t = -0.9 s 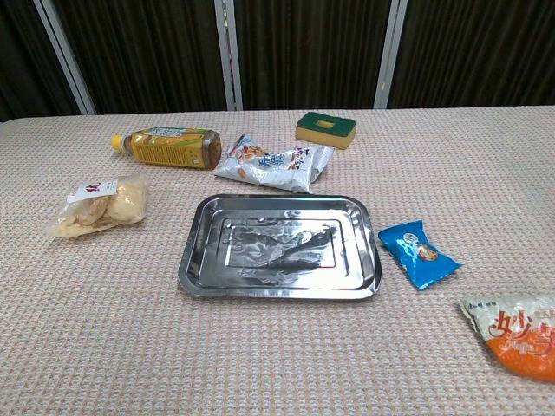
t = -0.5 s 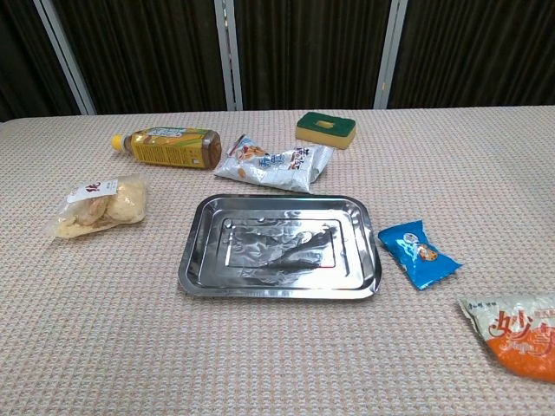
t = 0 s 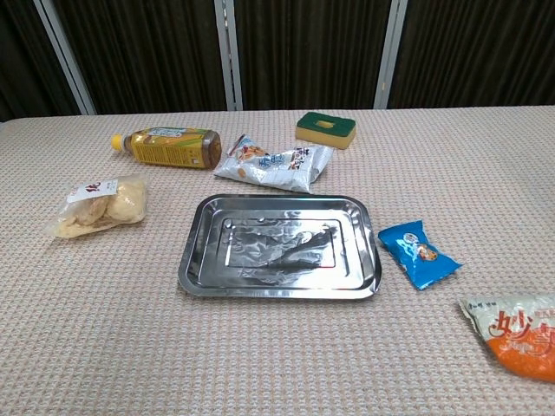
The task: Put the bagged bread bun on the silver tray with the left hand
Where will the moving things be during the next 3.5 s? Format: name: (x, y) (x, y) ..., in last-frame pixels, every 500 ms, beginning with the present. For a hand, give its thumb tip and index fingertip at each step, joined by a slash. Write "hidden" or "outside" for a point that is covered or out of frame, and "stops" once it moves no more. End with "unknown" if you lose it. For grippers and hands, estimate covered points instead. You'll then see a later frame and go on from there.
bagged bread bun: (101, 206) (101, 206) (101, 206) (113, 201) (163, 155) (245, 194) (293, 244) (293, 244)
left robot hand: outside (20, 228)/(69, 155) (90, 230)/(130, 174) (129, 201)/(143, 180) (177, 153)/(193, 120) (248, 181)/(269, 144) (212, 171)/(243, 101) (75, 160)/(106, 81)

